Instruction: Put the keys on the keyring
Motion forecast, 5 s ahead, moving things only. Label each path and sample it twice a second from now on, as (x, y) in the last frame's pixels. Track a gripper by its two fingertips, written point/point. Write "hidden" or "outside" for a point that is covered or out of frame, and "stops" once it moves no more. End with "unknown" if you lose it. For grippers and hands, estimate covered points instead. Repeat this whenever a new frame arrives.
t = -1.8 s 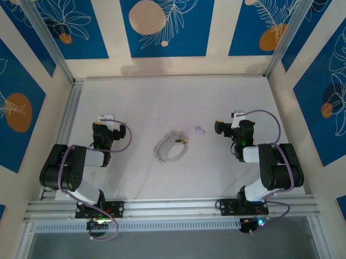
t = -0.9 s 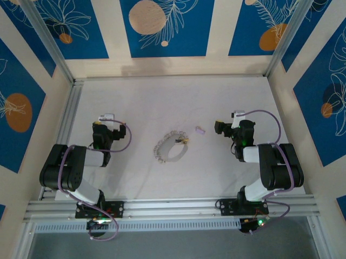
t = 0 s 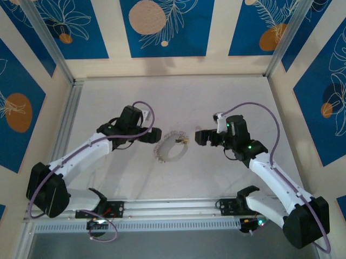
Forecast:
metal plate with keyrings: (171, 146) (171, 146) (171, 146) (171, 146) (171, 146) (170, 149) (163, 160) (162, 163) (167, 156) (169, 153) (168, 153)
robot's left gripper: (142, 130)/(159, 134) (147, 157)/(156, 160) (137, 152)/(146, 153) (133, 153)/(143, 152) (133, 152)/(143, 151) (133, 152)/(142, 151) (140, 142)/(145, 144) (153, 149)/(154, 155) (164, 152)/(164, 159) (165, 145)/(166, 151) (169, 144)/(169, 147)
robot's right gripper: (196, 134)/(213, 131) (188, 160)/(199, 156) (171, 163)/(177, 157) (162, 162)/(166, 157) (164, 162)/(166, 160) (165, 159)/(165, 159) (165, 152)/(165, 151) (166, 156)/(166, 156) (169, 148)/(169, 147) stops

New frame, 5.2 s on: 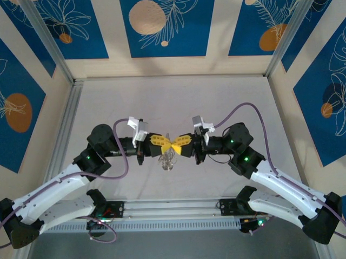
metal plate with keyrings: (168, 153) (167, 151) (167, 150) (166, 148) (162, 150) (159, 151) (155, 153) (156, 154) (158, 155) (156, 160) (159, 165)
key with purple tag: hidden hidden hidden hidden hidden hidden (200, 132) hidden hidden (181, 145) (179, 154)
robot's left gripper: (170, 144)/(170, 144) (172, 142)/(172, 142) (170, 143)/(170, 143) (166, 141)/(166, 141) (154, 144)/(154, 144) (152, 143)/(152, 143) (152, 144)/(152, 144) (152, 143)/(152, 144) (153, 145)/(153, 145) (150, 149)/(150, 149) (156, 155)/(156, 155)
robot's right gripper: (172, 145)/(172, 145) (173, 143)/(173, 143) (174, 147)/(176, 140) (187, 124)/(200, 119) (193, 123)/(204, 123) (191, 127)/(199, 125) (194, 129)/(198, 127) (197, 128)/(197, 128) (188, 126)/(188, 126) (181, 134)/(181, 134) (179, 153)/(179, 153)

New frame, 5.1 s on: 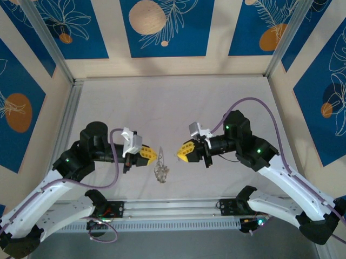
key with purple tag: (178, 156) (169, 161) (166, 161) (165, 160) stops
robot's right gripper: (178, 154)/(178, 154) (170, 159)/(170, 159) (165, 159)/(165, 159) stops

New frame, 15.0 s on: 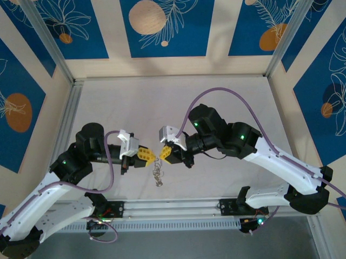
key with purple tag: (161, 160) (161, 162) (161, 162) (161, 162) (160, 161) (159, 159) (159, 158) (163, 155) (170, 149) hidden hidden
robot's left gripper: (155, 157)/(155, 157) (155, 157)/(155, 157) (155, 157)/(155, 157) (154, 157)/(154, 157) (154, 157)/(154, 157) (154, 156)/(154, 156) (154, 155)/(154, 155) (154, 152)/(154, 152) (156, 147)/(156, 147) (157, 145)/(157, 145) (157, 144)/(157, 144)
robot's right gripper: (161, 158)/(161, 158) (162, 160)/(162, 160) (164, 161)/(164, 161) (161, 160)/(161, 160) (160, 160)/(160, 159) (159, 157)/(159, 156) (160, 154)/(160, 154) (161, 153)/(161, 153) (179, 137)/(179, 137) (181, 154)/(186, 154) (176, 165)/(183, 148)

